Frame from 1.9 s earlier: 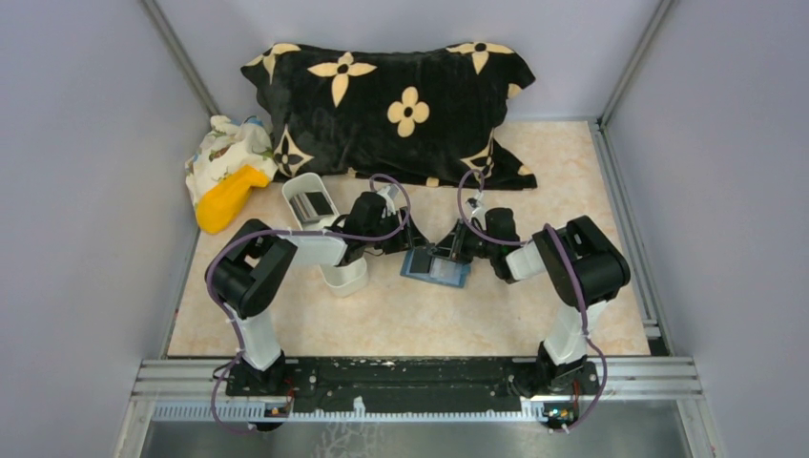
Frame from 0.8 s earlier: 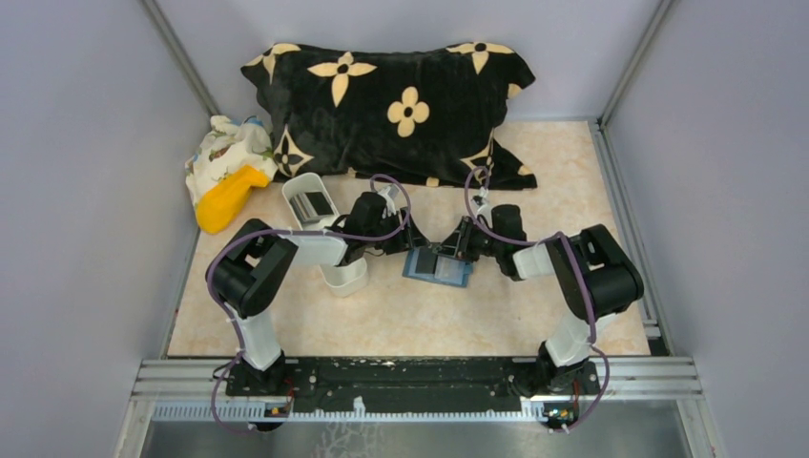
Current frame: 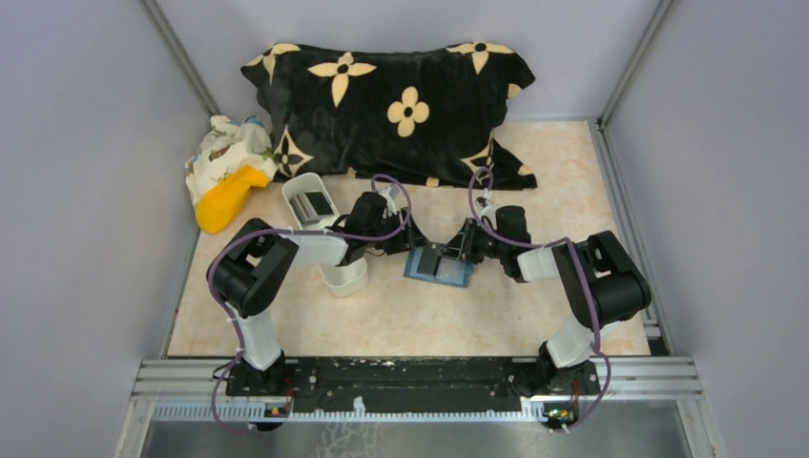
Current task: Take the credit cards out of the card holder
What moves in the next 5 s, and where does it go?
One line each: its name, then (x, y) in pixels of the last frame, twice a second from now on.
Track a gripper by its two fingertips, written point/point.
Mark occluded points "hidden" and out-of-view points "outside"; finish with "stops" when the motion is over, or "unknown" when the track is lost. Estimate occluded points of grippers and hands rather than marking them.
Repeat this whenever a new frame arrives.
black credit card: (430, 259) (431, 261) (446, 256) (463, 245) (454, 242) (451, 238) (450, 235) (444, 241) (442, 242) (441, 240) (435, 234)
robot's left gripper: (414, 247)/(430, 244) (415, 247)/(430, 244) (415, 247)/(430, 244) (415, 247)/(431, 244) (424, 240)/(435, 244) (437, 243)/(440, 246) stops
robot's right gripper: (438, 252)/(441, 253) (442, 255)/(442, 255) (451, 254)/(451, 254) (472, 240)/(472, 240) (464, 237)/(464, 237) (460, 234)/(460, 234) (460, 232)/(460, 232) (455, 234)/(455, 234) (452, 237)/(452, 237) (453, 234)/(453, 234) (455, 230)/(460, 230)

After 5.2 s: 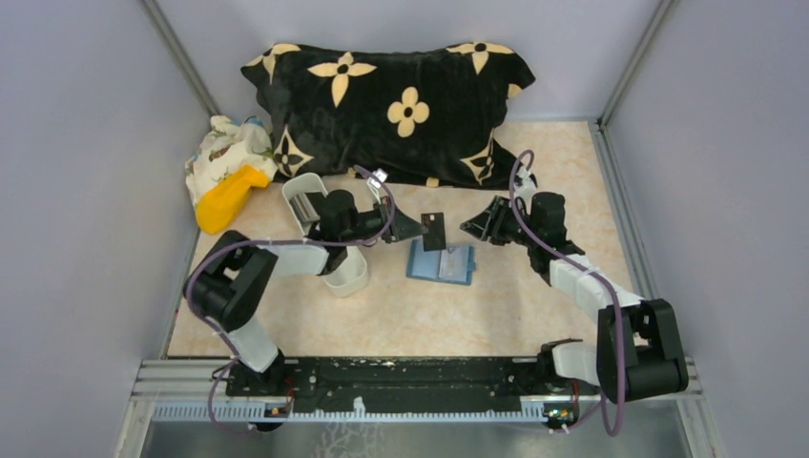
black credit card: (434, 232) (360, 195) (317, 198) stops
robot's left gripper: (427, 228)/(427, 228) (351, 192)/(351, 192) (307, 190)/(307, 190) (307, 207)/(307, 207) (306, 199)/(306, 199) (305, 201)/(307, 199) (299, 201)/(302, 197) (321, 178)/(325, 175) (405, 220)/(411, 220) (427, 232)/(432, 232) (440, 244)/(444, 244)
robot's right gripper: (462, 225)/(469, 227) (461, 243)/(467, 245) (458, 241)/(464, 242) (457, 241)/(463, 243) (456, 244)/(461, 245) (456, 244)/(461, 245) (456, 244)/(461, 245) (457, 245)/(466, 247) (467, 246)/(467, 246) (464, 262)/(464, 262) (461, 260)/(461, 260)

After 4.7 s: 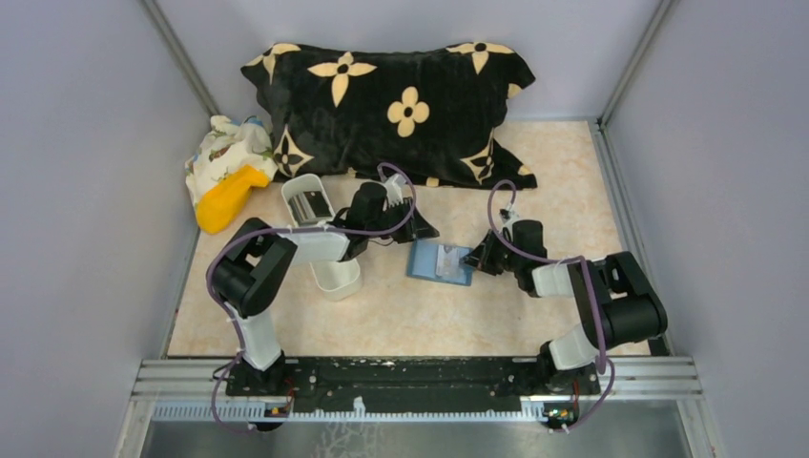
silver credit card: (449, 262) (447, 262) (447, 262) (446, 262) (445, 262) (437, 258) (394, 235) (351, 211) (314, 193) (312, 206) (312, 207)
robot's left gripper: (434, 234)/(439, 234) (433, 252)/(437, 251) (428, 261)/(439, 258) (433, 260)/(442, 257) (438, 262)/(439, 261) (433, 258)/(433, 258) (419, 237)/(419, 237) (363, 195)/(363, 195) (308, 192)/(308, 192) (306, 203)/(306, 203) (305, 207)/(305, 207)
robot's right gripper: (461, 261)/(461, 261) (460, 260)/(460, 260) (460, 261)/(460, 261) (459, 261)/(459, 261) (458, 261)/(458, 261) (457, 261)/(457, 261) (455, 261)/(455, 261) (453, 259)/(453, 259) (449, 256)/(449, 256) stops

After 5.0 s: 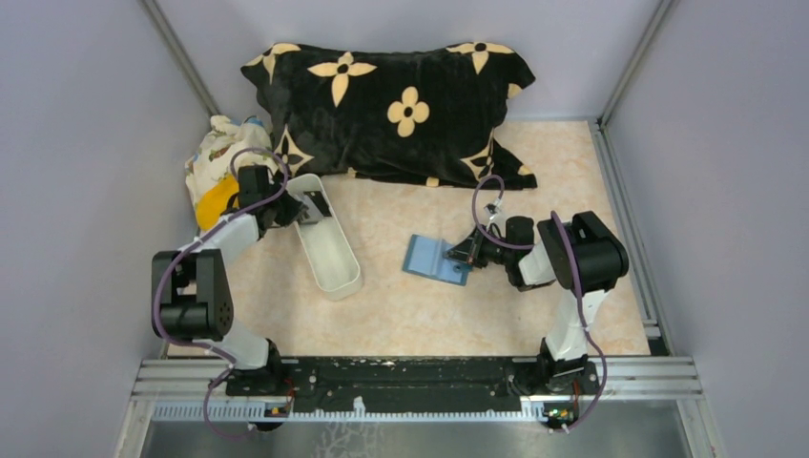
robot's left gripper: (305, 207)/(305, 207) (308, 204)/(308, 204) (301, 204)/(305, 199) (308, 186)/(313, 182) (366, 199)/(373, 198) (357, 207)/(363, 205) (354, 207)/(361, 205) (355, 210)/(361, 208) (357, 212)/(363, 211) (362, 214)/(368, 212) (377, 210)/(382, 209)
robot's right gripper: (444, 256)/(444, 256) (444, 256)/(444, 256) (444, 256)/(444, 256) (445, 256)/(445, 256) (459, 253)/(461, 253) (432, 235)/(449, 231) (407, 252)/(436, 242) (409, 255)/(432, 247) (417, 250)/(417, 250) (417, 254)/(417, 254) (418, 256)/(418, 256)

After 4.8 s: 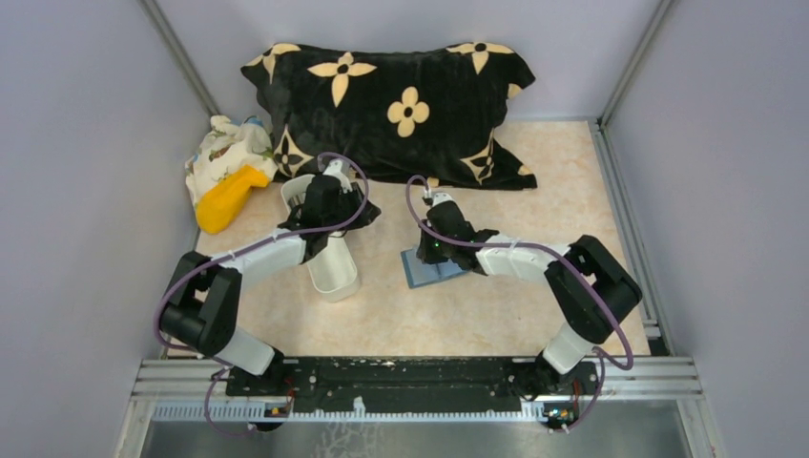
blue card holder: (435, 263) (434, 265) (433, 267) (432, 268) (431, 269) (435, 269) (437, 270) (449, 261) (456, 259) stops
robot's left gripper: (373, 211)/(378, 210) (384, 210)/(389, 209) (389, 212)/(394, 211) (405, 229)/(408, 228) (412, 254)/(415, 253) (423, 265)/(426, 264) (426, 264)/(429, 263) (429, 262)/(431, 262) (434, 261)/(437, 261) (432, 258)/(435, 258) (413, 230)/(415, 229)
robot's right gripper: (418, 254)/(418, 254) (423, 256)/(423, 256) (421, 252)/(421, 252) (425, 257)/(425, 257) (427, 256)/(427, 256) (428, 259)/(428, 259) (428, 252)/(430, 258) (439, 245)/(445, 249) (444, 253)/(453, 258) (452, 246)/(462, 249) (433, 247)/(446, 244)

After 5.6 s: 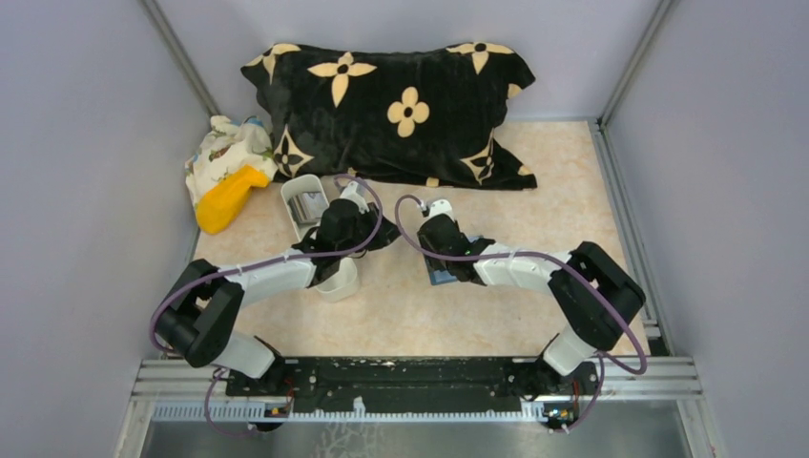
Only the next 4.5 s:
robot's left gripper: (399, 230)/(402, 230) (400, 234)/(402, 233) (401, 236)/(403, 235) (400, 237)/(403, 236) (399, 238)/(402, 237) (412, 237)/(414, 237) (425, 245)/(426, 245) (431, 256)/(432, 255) (441, 258)/(442, 257) (443, 261)/(444, 260)

